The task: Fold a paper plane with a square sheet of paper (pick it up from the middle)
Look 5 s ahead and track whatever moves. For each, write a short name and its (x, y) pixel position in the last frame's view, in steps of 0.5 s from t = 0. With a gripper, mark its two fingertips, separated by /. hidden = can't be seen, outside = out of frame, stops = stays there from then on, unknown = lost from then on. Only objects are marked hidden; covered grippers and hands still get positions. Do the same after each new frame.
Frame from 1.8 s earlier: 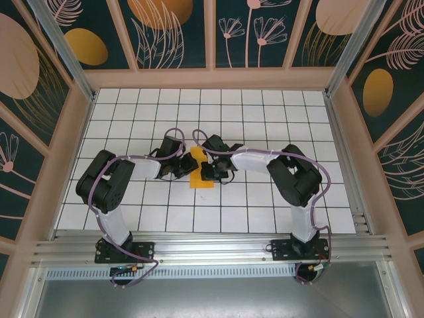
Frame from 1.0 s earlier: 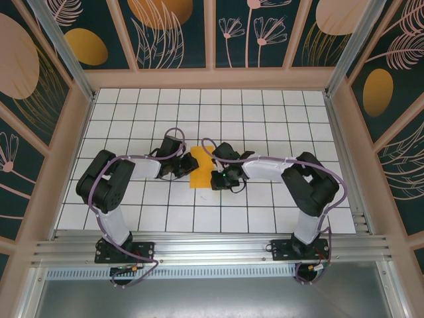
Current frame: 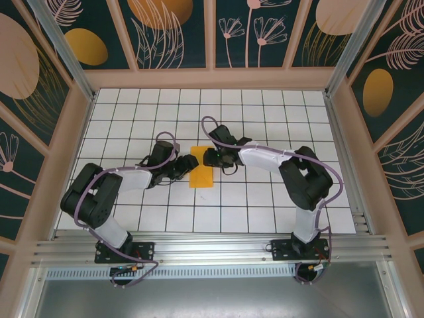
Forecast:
orange folded paper sheet: (201, 167) (201, 167) (202, 167) (204, 166) (206, 166) (206, 166) (206, 166) (206, 166) (207, 166) (197, 154) (183, 145)
robot's left gripper: (191, 169)/(198, 164) (193, 169)/(200, 164) (193, 171)/(200, 165) (197, 170)/(202, 166) (198, 169)/(202, 165) (198, 169)/(202, 164) (199, 165)/(203, 162) (199, 167)/(203, 164) (201, 165)/(202, 164) (196, 156)/(196, 156) (174, 134)/(174, 133)
robot's right gripper: (207, 161)/(216, 162) (208, 164)/(213, 165) (213, 167)/(215, 167) (213, 167)/(214, 167) (214, 168)/(215, 169) (216, 168)/(218, 169) (216, 168)/(218, 169) (216, 168)/(218, 169) (215, 168)/(218, 169) (220, 145)/(235, 150) (236, 141)/(256, 149)

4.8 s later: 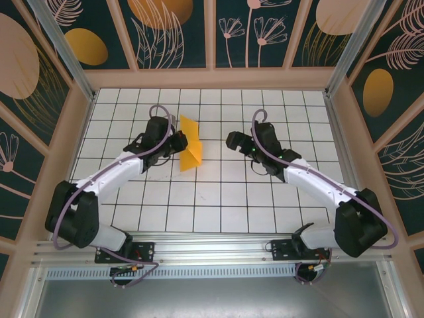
orange folded paper sheet: (190, 144) (174, 145) (157, 146) (172, 146) (180, 150) (187, 153) (190, 154) (193, 157) (197, 161) (198, 163) (199, 165)
robot's left gripper: (185, 140)/(185, 140) (158, 130)/(158, 130) (165, 143)/(166, 143) (184, 147)/(185, 147) (192, 152)/(201, 154) (185, 137)/(200, 135) (182, 153)/(189, 151) (181, 158)/(189, 155) (192, 171)/(199, 167) (187, 164)/(195, 159) (192, 167)/(197, 163)
robot's right gripper: (231, 138)/(251, 146) (240, 142)/(261, 151) (244, 143)/(264, 154) (250, 144)/(269, 156) (251, 145)/(270, 157) (237, 150)/(257, 160) (222, 154)/(242, 162) (219, 154)/(239, 162) (221, 155)/(241, 163) (210, 162)/(229, 170) (203, 169)/(220, 178)

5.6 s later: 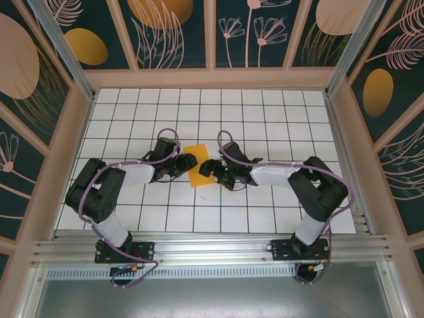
robot's left gripper: (188, 168)/(196, 163) (187, 168)/(195, 162) (188, 167)/(196, 162) (191, 160)/(199, 156) (192, 163)/(199, 159) (191, 163)/(198, 160) (192, 163)/(198, 160) (192, 161)/(199, 157) (190, 156)/(196, 153) stops
robot's right gripper: (202, 173)/(218, 181) (201, 174)/(215, 181) (208, 177)/(210, 178) (215, 182)/(215, 182) (213, 181)/(218, 183) (216, 182)/(218, 183) (210, 175)/(210, 175) (204, 174)/(205, 174) (202, 173)/(203, 173) (199, 172)/(199, 172) (198, 172)/(198, 172)

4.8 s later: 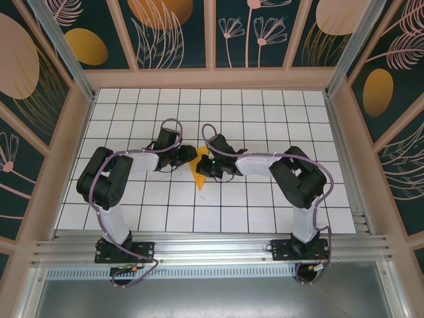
robot's left gripper: (189, 158)/(195, 154) (189, 158)/(195, 154) (189, 158)/(195, 154) (189, 158)/(195, 154) (189, 158)/(195, 154) (189, 158)/(195, 154) (186, 155)/(193, 151) (181, 154)/(187, 150) (182, 157)/(188, 153) (182, 160)/(188, 155) (184, 162)/(187, 159)

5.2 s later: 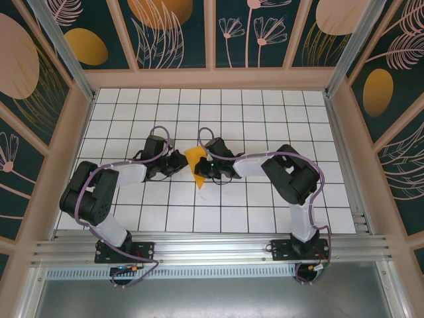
robot's left gripper: (188, 163)/(188, 163) (192, 168)/(192, 168) stops
robot's right gripper: (196, 172)/(196, 172) (196, 172)/(196, 172) (196, 172)/(196, 172) (196, 172)/(196, 172) (196, 172)/(196, 172) (196, 172)/(196, 172) (200, 179)/(200, 179) (199, 182)/(199, 182) (199, 184)/(199, 184) stops

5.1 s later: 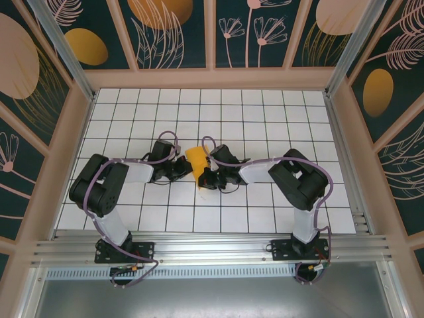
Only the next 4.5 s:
robot's left gripper: (192, 170)/(192, 170) (191, 164)/(194, 162) (193, 168)/(195, 167) (193, 162)/(195, 161) (196, 172)/(196, 172) stops

